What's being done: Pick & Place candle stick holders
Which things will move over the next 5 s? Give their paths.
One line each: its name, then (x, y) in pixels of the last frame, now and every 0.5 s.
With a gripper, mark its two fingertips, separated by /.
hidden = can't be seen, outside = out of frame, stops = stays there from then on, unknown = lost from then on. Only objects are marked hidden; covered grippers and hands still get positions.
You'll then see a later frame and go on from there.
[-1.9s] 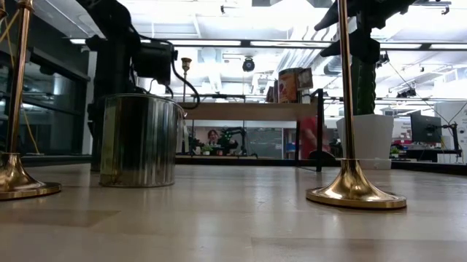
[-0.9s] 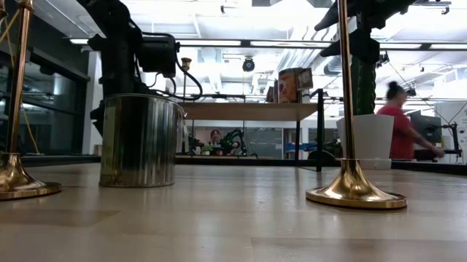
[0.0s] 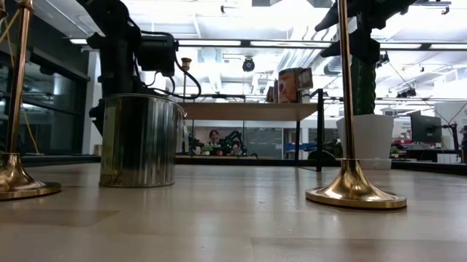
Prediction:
plain silver metal can: hidden (120, 119) (130, 71) (180, 42) (222, 54) (239, 69) (240, 75) (239, 81) (235, 86) (235, 87) (239, 86)
robot's left gripper: (116, 153)/(130, 154) (109, 135)/(121, 128) (126, 87)/(135, 70) (175, 59)/(190, 46) (214, 69)/(232, 59) (230, 81)/(250, 74) (236, 86)/(255, 79) (228, 94)/(247, 89) (226, 96)/(245, 90) (226, 95)/(247, 89) (230, 94)/(250, 87)

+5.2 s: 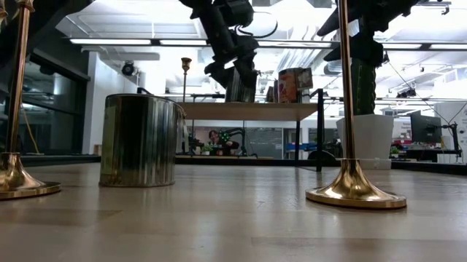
plain silver metal can: (241, 86) (250, 84) (247, 87) stops
robot's left gripper: (233, 93)/(250, 87) (242, 89)/(258, 82) (242, 89)/(257, 83) (241, 78)/(256, 71) (238, 50)/(250, 41) (232, 50)/(232, 49) (232, 59)/(232, 59) (222, 72)/(222, 72) (229, 80)/(229, 80) (238, 87)/(238, 87) (242, 85)/(242, 85)

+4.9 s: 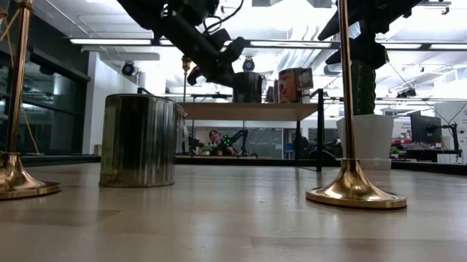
plain silver metal can: (247, 89) (250, 89) (251, 90) (253, 91) (254, 91) (254, 91) (254, 91) (256, 91) (258, 92) stops
robot's left gripper: (240, 86)/(240, 86) (246, 89)/(246, 89) (243, 87)/(243, 87) (245, 84)/(245, 84) (247, 81)/(247, 81) (248, 77)/(248, 77) (232, 81)/(232, 81) (238, 99)/(238, 99) (244, 93)/(244, 93) (231, 70)/(231, 70) (208, 51)/(208, 51)

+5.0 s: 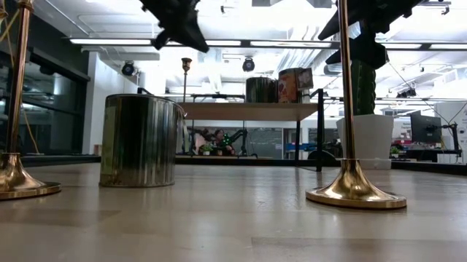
silver metal can with paper tag: (139, 140) (139, 140) (139, 140) (139, 140) (139, 140) (139, 140) (139, 140) (133, 140) (131, 140) (172, 130) (228, 126)
robot's left gripper: (208, 51)/(208, 51) (181, 50)/(181, 50) (174, 42)/(174, 42) (161, 51)/(162, 44) (114, 70)/(114, 70) (128, 81)/(129, 80) (115, 107)/(131, 97) (106, 115)/(117, 108) (110, 111)/(111, 111) (148, 105)/(148, 105) (207, 108)/(207, 108)
robot's right gripper: (319, 40)/(326, 62) (320, 39)/(326, 61) (323, 37)/(327, 59) (326, 34)/(327, 57) (327, 32)/(328, 57) (328, 32)/(328, 57) (331, 31)/(330, 56) stops

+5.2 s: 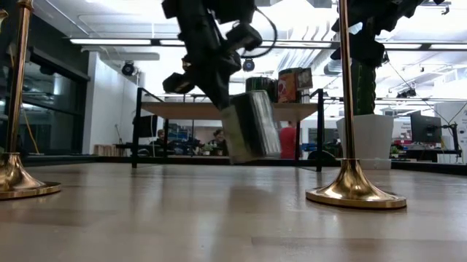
silver metal can with paper tag: (250, 127) (247, 135) (240, 130) (242, 90) (247, 71) (246, 78) (250, 88) (250, 128) (245, 143) stops
robot's left gripper: (224, 109)/(224, 109) (225, 111)/(225, 111) (222, 111)/(222, 111) (224, 73)/(224, 73) (233, 53)/(233, 53) (237, 61)/(237, 61) (241, 77)/(241, 77) (238, 79)/(238, 79) (227, 74)/(227, 74) (222, 61)/(222, 61) (226, 93)/(233, 86)
robot's right gripper: (333, 32)/(331, 57) (333, 33)/(332, 58) (333, 33)/(332, 58) (333, 33)/(332, 58) (333, 33)/(331, 57) (333, 33)/(331, 57) (333, 33)/(331, 57) (316, 36)/(316, 57) (319, 38)/(318, 61) (320, 39)/(319, 62) (324, 39)/(323, 63)

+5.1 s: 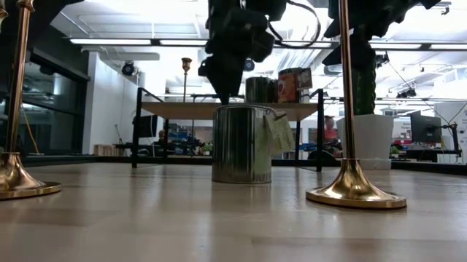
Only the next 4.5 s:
robot's left gripper: (225, 102)/(233, 94) (224, 117)/(233, 110) (226, 120)/(234, 113) (227, 123)/(235, 118) (227, 129)/(234, 124) (228, 129)/(233, 125) (229, 128)/(232, 126) (228, 130)/(231, 128) (229, 129)/(229, 128) (229, 124)/(229, 124)

